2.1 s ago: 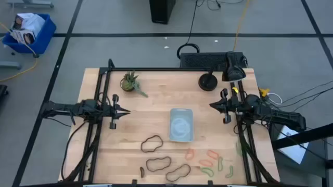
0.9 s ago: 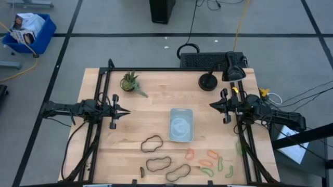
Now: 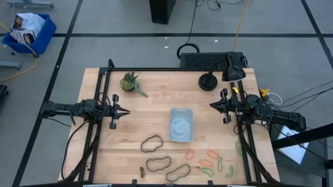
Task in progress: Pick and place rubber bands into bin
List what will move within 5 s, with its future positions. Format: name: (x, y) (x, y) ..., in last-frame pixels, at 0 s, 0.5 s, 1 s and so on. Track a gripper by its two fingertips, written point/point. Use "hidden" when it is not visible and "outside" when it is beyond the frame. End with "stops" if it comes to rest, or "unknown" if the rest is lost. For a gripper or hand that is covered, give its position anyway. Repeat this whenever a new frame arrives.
robot's right gripper: (208, 106)/(208, 106) (208, 106)/(208, 106) (208, 106)/(208, 106) (209, 106)/(209, 106) (208, 106)/(208, 106) (209, 106)/(209, 106) (209, 105)/(209, 105) (211, 100)/(211, 100) (206, 107)/(206, 107) (204, 130)/(203, 125) (208, 149)/(207, 141)

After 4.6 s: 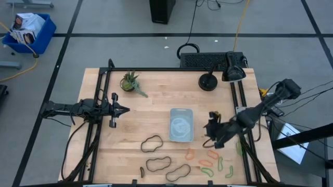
orange rubber band: (213, 154) hidden hidden hidden hidden hidden hidden hidden hidden hidden (175, 124)
robot's right gripper: (205, 136)/(203, 129) (209, 152)/(207, 144) (209, 154)/(208, 147) (210, 154)/(208, 148) (209, 151)/(209, 150) (207, 138)/(207, 138) (192, 128)/(192, 128) (181, 121)/(181, 121) (181, 123)/(181, 120) (190, 118)/(190, 115) (205, 117)/(205, 117)

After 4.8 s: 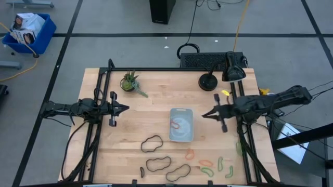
black rubber band: (152, 144) (152, 144) (152, 144) (152, 144) (152, 144) (152, 144) (152, 144) (154, 143) (157, 140) (164, 133) (172, 126)
robot's left gripper: (129, 107)/(129, 108) (129, 105)/(129, 106) (142, 115)/(142, 115) (155, 130)/(155, 132) (155, 132)/(154, 140) (155, 136)/(155, 137) (156, 133)/(156, 133) (156, 134)/(156, 134) (152, 130)/(152, 130) (141, 118)/(141, 118) (161, 118)/(161, 118)

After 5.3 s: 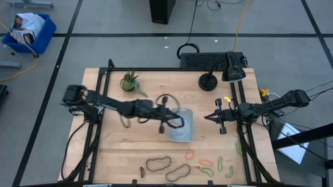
black rubber band: (176, 122) (185, 126) (182, 129) stops
orange rubber band: (206, 163) (206, 163) (206, 163) (206, 163) (206, 163) (206, 163) (206, 163) (206, 163) (206, 163) (207, 155) (207, 144)
robot's left gripper: (180, 117)/(180, 117) (189, 122)/(189, 122) (187, 119)/(186, 126) (165, 117)/(165, 120) (146, 115)/(146, 115) stops
robot's right gripper: (205, 117)/(205, 117) (204, 117)/(204, 117) (204, 117)/(204, 117) (204, 118)/(204, 118) (204, 118)/(204, 118) (202, 121)/(202, 119) (203, 147)/(201, 141) (207, 165)/(204, 159) (206, 164)/(204, 158) (206, 162)/(206, 162) (205, 146)/(205, 146)

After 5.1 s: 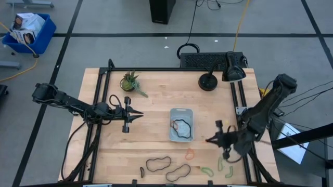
orange rubber band: (208, 142) (207, 131) (202, 128) (193, 130) (184, 132) stops
robot's left gripper: (144, 113)/(144, 116) (144, 113)/(144, 116) (144, 113)/(144, 116) (144, 113)/(144, 115) (144, 113)/(144, 115) (144, 114)/(144, 116) (144, 113)/(144, 115) (145, 115)/(145, 115) (152, 125)/(152, 125) (155, 153)/(155, 155) (153, 155)/(152, 164)
robot's right gripper: (206, 141)/(206, 141) (208, 128)/(208, 128) (201, 122)/(201, 122) (186, 122)/(186, 122) (186, 125)/(185, 122) (190, 124)/(190, 120) (202, 120)/(202, 120) (204, 118)/(204, 118) stops

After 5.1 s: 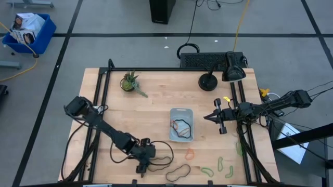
black rubber band: (158, 164) (158, 164) (158, 164) (158, 164) (154, 151) (145, 134) (141, 119) (152, 117) (174, 115) (180, 118) (181, 119)
robot's left gripper: (152, 156)/(151, 164) (154, 154)/(153, 163) (154, 154)/(154, 161) (154, 157)/(154, 157) (154, 147)/(154, 147) (145, 132)/(145, 132) (138, 121)/(138, 121) (146, 113)/(146, 113) (176, 113)/(176, 113) (183, 119)/(183, 119) (182, 122)/(181, 127)

